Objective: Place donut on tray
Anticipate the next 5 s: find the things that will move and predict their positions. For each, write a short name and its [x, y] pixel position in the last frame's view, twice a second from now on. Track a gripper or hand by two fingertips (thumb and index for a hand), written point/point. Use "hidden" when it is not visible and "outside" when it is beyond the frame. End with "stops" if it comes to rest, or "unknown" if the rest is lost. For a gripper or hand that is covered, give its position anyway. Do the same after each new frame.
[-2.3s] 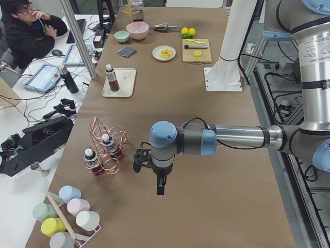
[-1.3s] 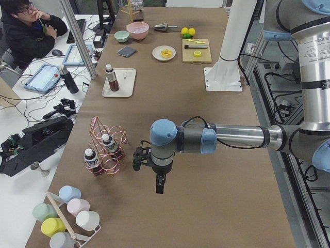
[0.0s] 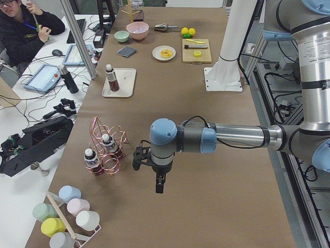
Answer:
metal rod with green handle: [35, 19] [31, 20] [31, 21] [32, 22] [32, 23] stops
right gripper: outside outside outside outside outside outside outside [160, 13]/[160, 12] [160, 23]/[161, 21] [161, 35]/[161, 33] [163, 41]/[163, 39]
hand on the left: [40, 26]/[46, 27] [36, 33]/[42, 34] [33, 38]/[39, 35] [34, 38]/[40, 36] [36, 39]/[41, 37] [37, 39]/[43, 38] [38, 40]/[43, 39] [38, 41]/[43, 40] stops

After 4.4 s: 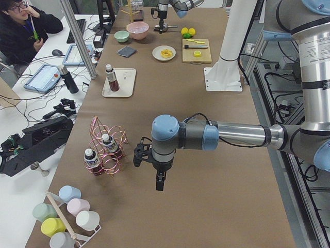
white plate: [164, 53] [164, 53] [164, 53] [164, 53] [164, 53] [165, 53] [164, 53] [152, 58] [140, 62] [133, 67] [127, 71]
yellow donut: [167, 53] [167, 53] [167, 53] [167, 53] [167, 53] [167, 53] [166, 53] [154, 58] [143, 62] [136, 67] [130, 71]
right gripper: [160, 34]/[161, 32] [162, 40]/[163, 38] [164, 45]/[164, 43] [164, 47]/[165, 45] [165, 47]/[165, 45] [165, 46]/[165, 45] [164, 46]/[164, 45] [153, 51]/[154, 50] [143, 55]/[144, 54] [137, 59]/[138, 58] [132, 63]/[132, 62]
hand on the left: [37, 41]/[42, 39] [38, 42]/[43, 40] [40, 43]/[44, 42] [40, 43]/[44, 42] [40, 43]/[44, 43] [40, 43]/[43, 43] [40, 43]/[43, 43] [39, 44]/[43, 43] [38, 44]/[43, 44] [26, 32]/[30, 31] [15, 21]/[17, 21]

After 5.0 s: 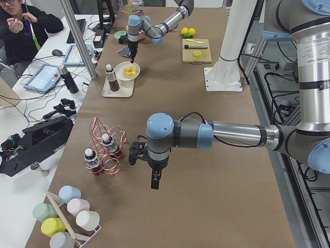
white plate: [127, 71] [124, 71] [121, 70] [119, 70] [119, 74] stops
yellow donut: [130, 71] [127, 71] [124, 71] [122, 71] [122, 75] stops
left gripper: [155, 189]/[155, 185] [154, 188]/[155, 185] [153, 188]/[154, 185] [152, 187]/[153, 184] [150, 185]/[150, 182] [148, 184]/[149, 181] [148, 183]/[148, 179] [147, 181]/[147, 178] stops
right gripper: [132, 63]/[133, 62] [129, 63]/[130, 62] [126, 63]/[127, 62] [124, 63]/[124, 62] [122, 65]/[125, 62] [122, 62]/[125, 59] [122, 58]/[126, 54] [128, 46]/[130, 43] [136, 35]/[137, 31] [150, 26]/[151, 23] [159, 18]/[159, 16]
hand on the left: [15, 20]/[18, 20] [14, 31]/[17, 31] [13, 41]/[17, 43] [13, 51]/[17, 54] [27, 50]/[32, 53] [32, 50]/[38, 52] stops
hand on the right: [28, 20]/[23, 16] [28, 21]/[23, 16] [28, 21]/[23, 17] [28, 22]/[23, 18] [30, 27]/[25, 24] [35, 33]/[30, 30] [41, 40]/[36, 37] [42, 39]/[38, 36] [42, 39]/[39, 35] [42, 40]/[39, 37] [42, 41]/[40, 38]

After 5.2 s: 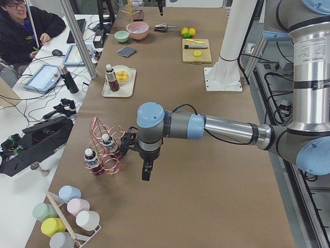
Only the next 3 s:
metal rod with green handle: [32, 24] [35, 23] [34, 23] [30, 23] [25, 24] [23, 24] [22, 24]
left gripper: [145, 180]/[146, 177] [146, 181]/[146, 178] [145, 180]/[146, 177] [143, 178]/[144, 175] [140, 175]/[141, 172] [140, 173]/[141, 170] [140, 169]/[141, 166]
right gripper: [161, 16]/[161, 13] [161, 12]/[161, 10] [161, 10]/[161, 8] [162, 10]/[161, 8] stops
hand on the left: [33, 53]/[38, 52] [31, 50]/[36, 47] [29, 48]/[35, 44] [28, 48]/[33, 43] [27, 47]/[31, 42] stops
hand on the right: [43, 42]/[40, 39] [42, 42]/[38, 39] [40, 40]/[36, 37] [39, 35]/[35, 31] [37, 30]/[34, 26] [33, 24]/[30, 20] [25, 16]/[22, 12]

